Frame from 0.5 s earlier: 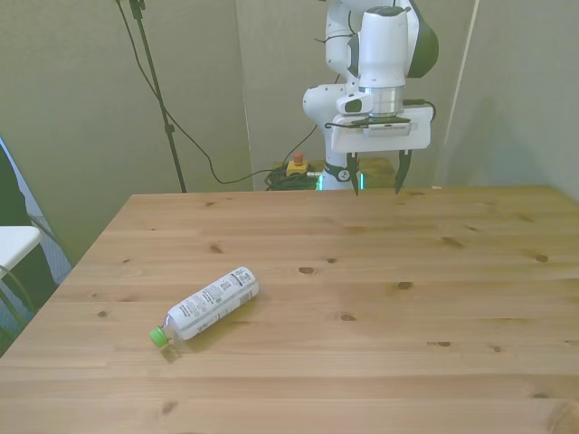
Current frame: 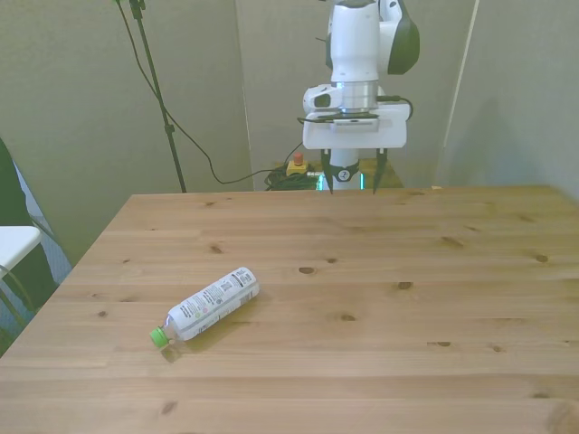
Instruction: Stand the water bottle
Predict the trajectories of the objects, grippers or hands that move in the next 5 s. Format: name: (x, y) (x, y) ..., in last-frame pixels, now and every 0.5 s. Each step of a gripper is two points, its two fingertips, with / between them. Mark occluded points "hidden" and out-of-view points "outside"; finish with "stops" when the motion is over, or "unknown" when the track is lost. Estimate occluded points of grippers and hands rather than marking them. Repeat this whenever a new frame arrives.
plastic water bottle with green cap: (208, 306) (208, 306) (208, 306) (208, 306) (208, 306) (208, 306) (211, 307) (223, 304) (242, 296) (261, 288) (280, 279)
gripper: (337, 190)/(375, 189) (264, 204)/(302, 209) (223, 228)/(259, 242) (165, 269)/(193, 293) (150, 303)/(175, 333) (156, 322)/(182, 353) (165, 326)/(183, 347) (177, 327)/(184, 335) (191, 282)/(200, 289) (250, 261)/(261, 270) (256, 235)/(265, 243)

